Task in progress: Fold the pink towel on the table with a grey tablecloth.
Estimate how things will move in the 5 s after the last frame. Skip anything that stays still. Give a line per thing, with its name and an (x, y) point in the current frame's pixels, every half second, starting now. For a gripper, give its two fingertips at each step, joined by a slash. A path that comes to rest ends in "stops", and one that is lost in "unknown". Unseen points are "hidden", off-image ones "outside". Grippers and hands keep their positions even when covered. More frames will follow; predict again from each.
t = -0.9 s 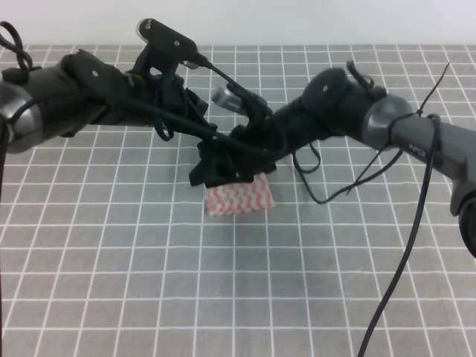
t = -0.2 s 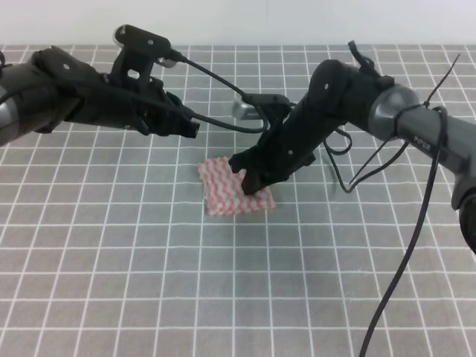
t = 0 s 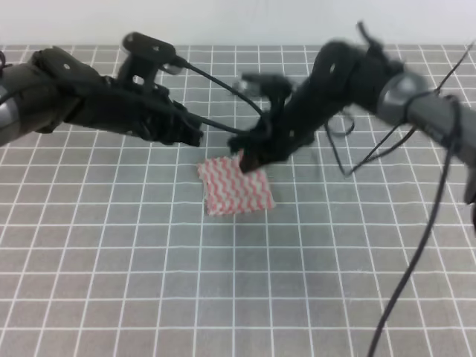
left gripper: (202, 135)/(198, 146) (234, 185)/(228, 198) (245, 203)/(237, 218) (189, 116)/(180, 138) (103, 33)/(100, 74) (17, 110)/(19, 193) (1, 254)/(4, 268) (5, 263)/(12, 277) (7, 268)/(16, 283) stops
right gripper: (230, 147)/(244, 170) (244, 156)/(259, 182) (250, 159)/(266, 186) (275, 79)/(286, 106) outside (370, 7)/(373, 41) (452, 68)/(443, 89) (459, 100)/(450, 120) (463, 119)/(454, 138) outside outside

